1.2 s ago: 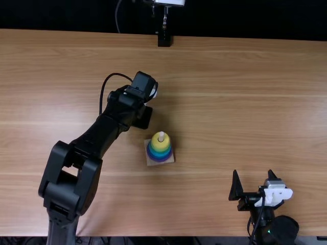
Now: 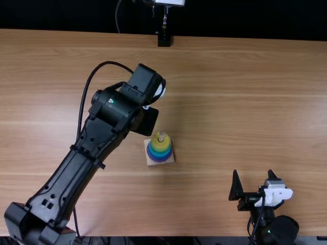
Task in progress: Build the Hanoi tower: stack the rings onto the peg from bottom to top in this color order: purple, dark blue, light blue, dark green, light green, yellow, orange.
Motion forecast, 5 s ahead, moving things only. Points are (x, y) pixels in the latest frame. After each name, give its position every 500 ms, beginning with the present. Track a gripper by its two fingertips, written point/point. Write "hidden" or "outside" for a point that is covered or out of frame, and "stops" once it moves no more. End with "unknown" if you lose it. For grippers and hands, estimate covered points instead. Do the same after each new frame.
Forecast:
robot's left gripper: (130, 118)/(146, 124) (143, 122)/(159, 127) (147, 129)/(163, 134) (149, 131)/(165, 136) (153, 131)/(168, 137) (153, 131)/(168, 137) (153, 131)/(169, 137) (151, 133)/(166, 139) (149, 136)/(171, 144) (144, 135)/(173, 144) (111, 92)/(147, 96)

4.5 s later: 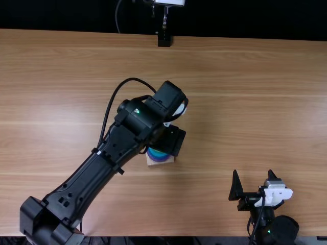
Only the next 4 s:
robot's left gripper: (145, 136)/(173, 146) (117, 93)/(152, 97) (55, 109)/(94, 103) (46, 157)/(80, 152) (56, 170)/(88, 169) (60, 169)/(92, 171) (60, 168)/(94, 174) (62, 173)/(95, 178) (62, 173)/(95, 179)

